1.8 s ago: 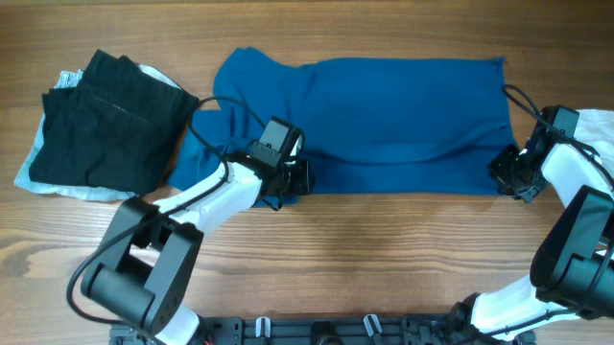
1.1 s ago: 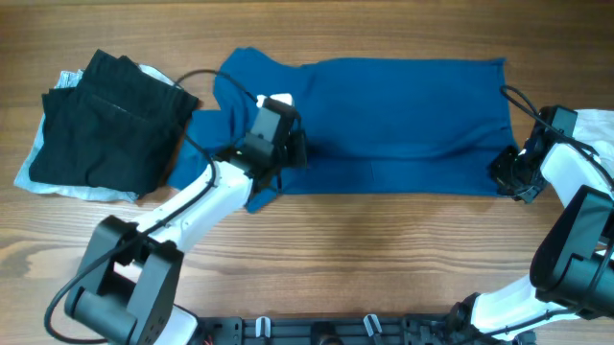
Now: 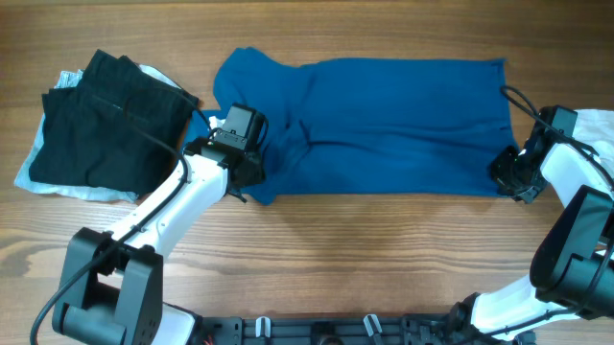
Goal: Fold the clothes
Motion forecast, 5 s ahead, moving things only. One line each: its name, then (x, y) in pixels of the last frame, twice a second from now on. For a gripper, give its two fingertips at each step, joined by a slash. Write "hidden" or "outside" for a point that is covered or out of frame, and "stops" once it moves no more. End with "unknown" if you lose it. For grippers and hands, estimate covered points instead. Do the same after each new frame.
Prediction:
blue t-shirt: (347, 127) (347, 127) (347, 127) (347, 127) (347, 127) (353, 129) (357, 131) (366, 141) (370, 145) (363, 151) (358, 157)
robot's left gripper: (234, 174)/(250, 171) (274, 152)/(292, 148) (290, 141)/(308, 138) (296, 136)/(296, 136) (311, 103)/(311, 103) (247, 154)/(273, 149) (216, 192)/(240, 185) (202, 217)/(224, 207) (201, 168)/(218, 160) (215, 187)/(221, 185) (207, 211)/(207, 211)
robot's right gripper: (494, 179)/(505, 189) (494, 179)/(505, 189) (494, 179)/(505, 189) (494, 179)/(505, 189) (494, 179)/(505, 189) (486, 176)/(510, 197) (499, 191)/(504, 196) (507, 214)/(511, 219) (514, 218)/(518, 223) stops

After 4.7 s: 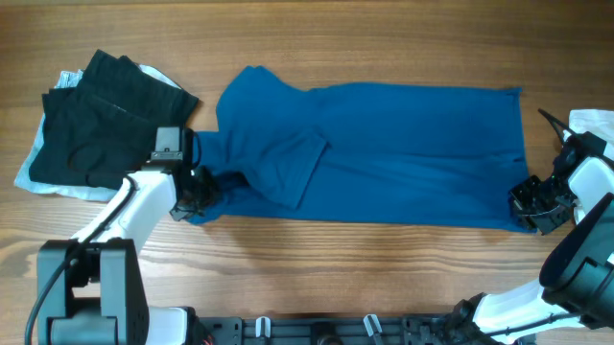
blue t-shirt: (360, 153) (357, 159) (353, 164) (351, 168) (351, 168) (351, 168) (351, 168) (351, 168) (351, 168) (351, 173) (349, 186)
robot's left gripper: (205, 205)/(208, 203) (207, 211)/(207, 211) (212, 225)/(213, 225) (181, 167)/(203, 153) (215, 105)/(235, 92) (215, 111)/(231, 103) (231, 113)/(231, 113) (229, 108)/(229, 108) (229, 108)/(229, 108) (228, 110)/(228, 110) (220, 137)/(220, 137)
robot's right gripper: (514, 218)/(518, 223) (516, 218)/(519, 223) (520, 218)/(524, 223) (528, 164)/(544, 186) (510, 162)/(529, 181) (510, 162)/(529, 181) (506, 155)/(526, 173) (505, 86)/(527, 103) (498, 93)/(501, 95) (543, 100)/(543, 100) (533, 135)/(534, 136)

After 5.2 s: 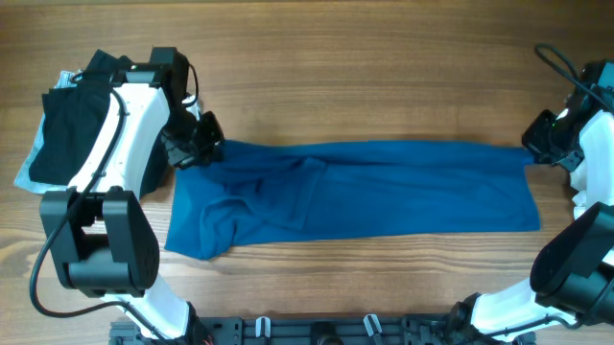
blue t-shirt: (347, 192) (347, 196) (347, 196) (347, 196) (347, 196) (347, 196) (347, 200) (347, 204) (347, 204) (344, 200) (340, 196)
robot's left gripper: (218, 161)/(218, 161) (218, 188)/(218, 188) (218, 187)/(218, 186) (218, 185)/(218, 185) (218, 185)/(218, 185) (218, 185)/(218, 185) (214, 200)/(215, 199) (194, 205)/(212, 199) (208, 169)/(228, 160) (229, 174)/(229, 174) (225, 109)/(225, 109)
robot's right gripper: (535, 151)/(538, 153) (527, 181)/(533, 185) (518, 164)/(531, 175) (517, 164)/(527, 175) (522, 167)/(523, 167) (532, 173)/(532, 173) (536, 202)/(536, 202) stops

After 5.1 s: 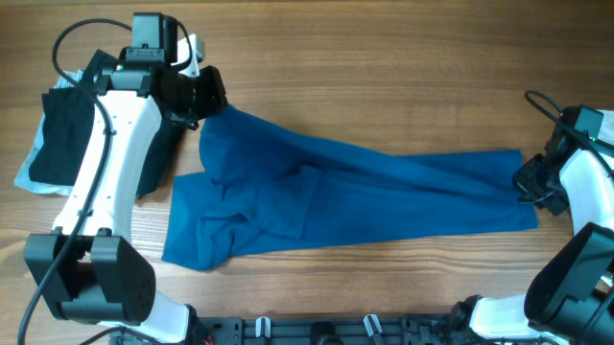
blue t-shirt: (340, 195) (344, 200) (347, 204) stops
robot's left gripper: (225, 100)/(226, 100) (236, 152)/(236, 152) (228, 219)/(228, 219) (223, 239)/(235, 236) (229, 208)/(247, 202) (268, 180)/(290, 174) (268, 185)/(287, 180) (317, 193)/(317, 193) (322, 201)/(338, 206) (281, 219)/(281, 219) (250, 231)/(251, 231)
robot's right gripper: (535, 198)/(535, 199) (537, 189)/(537, 190) (537, 192)/(537, 193) (544, 199)/(544, 199) (543, 196)/(548, 201) (536, 192)/(542, 198) (535, 191)/(541, 198) stops

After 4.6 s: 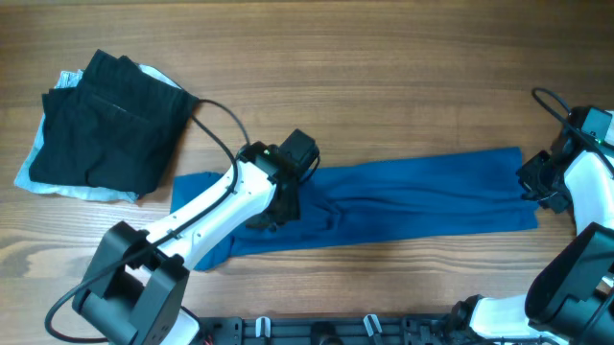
blue t-shirt: (347, 204) (349, 201) (355, 185) (355, 185) (356, 185) (348, 181) (331, 178) (323, 177) stops
robot's left gripper: (272, 220)/(272, 220) (249, 226)/(251, 225) (228, 189)/(239, 185) (225, 180)/(240, 176) (225, 188)/(240, 183) (225, 188)/(240, 183) (225, 188)/(240, 183) (224, 188)/(240, 183) (221, 191)/(242, 184) (195, 174)/(229, 163) (225, 168)/(235, 166)
robot's right gripper: (533, 190)/(539, 196) (528, 188)/(538, 198) (516, 182)/(543, 203) (496, 196)/(524, 217) (498, 199)/(499, 199) (502, 162)/(503, 162) (424, 156)/(426, 156) (384, 167)/(397, 168) (389, 169)/(411, 172) (422, 161)/(446, 167) (422, 162)/(446, 169)

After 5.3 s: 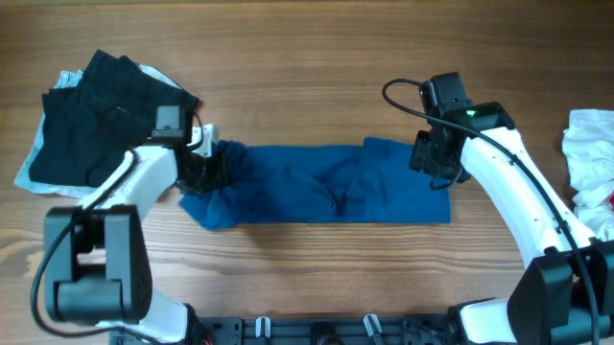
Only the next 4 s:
blue t-shirt: (319, 183) (310, 170) (312, 164) (323, 168) (330, 175) (330, 177) (329, 177) (328, 177) (330, 182)
robot's left gripper: (227, 181)/(228, 181) (196, 126)/(197, 125) (279, 106)/(280, 106) (312, 114)/(312, 113) (341, 143)/(344, 143) (350, 145)/(362, 146) (261, 132)/(272, 129) (287, 163)/(298, 160) (290, 168)/(300, 166)
robot's right gripper: (422, 163)/(447, 170) (452, 163)/(478, 171) (427, 195)/(451, 202) (397, 193)/(420, 197) (384, 198)/(406, 202) (405, 181)/(427, 189) (356, 173)/(377, 172) (311, 188)/(337, 181) (378, 193)/(379, 193)

